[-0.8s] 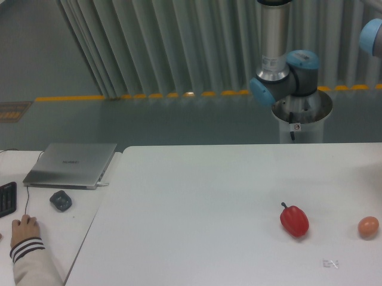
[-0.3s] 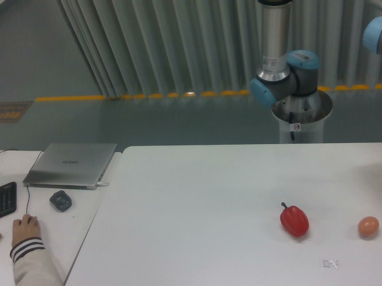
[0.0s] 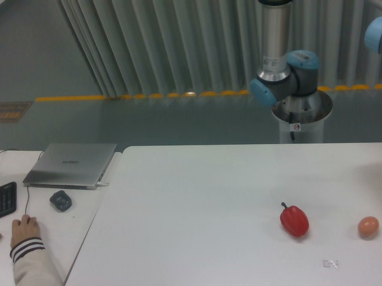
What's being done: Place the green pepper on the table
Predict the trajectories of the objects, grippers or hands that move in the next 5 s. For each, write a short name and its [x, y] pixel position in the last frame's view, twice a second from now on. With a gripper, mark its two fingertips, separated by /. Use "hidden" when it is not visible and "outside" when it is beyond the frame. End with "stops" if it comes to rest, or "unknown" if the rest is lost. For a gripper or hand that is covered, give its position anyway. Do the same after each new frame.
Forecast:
green pepper: hidden hidden hidden hidden hidden hidden hidden hidden hidden [359, 201] [343, 215]
gripper: outside outside outside outside outside outside outside outside outside outside/[376, 191] [344, 219]/[331, 214]

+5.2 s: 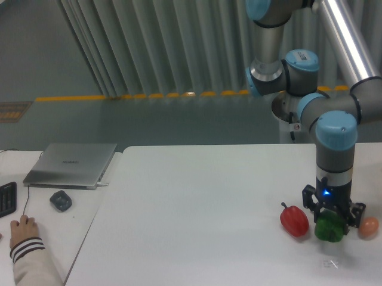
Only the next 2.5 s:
gripper: [340, 230]/[326, 225] [353, 231]/[320, 218] [371, 218]/[335, 207] outside/[369, 175] outside/[379, 168] outside/[375, 170]

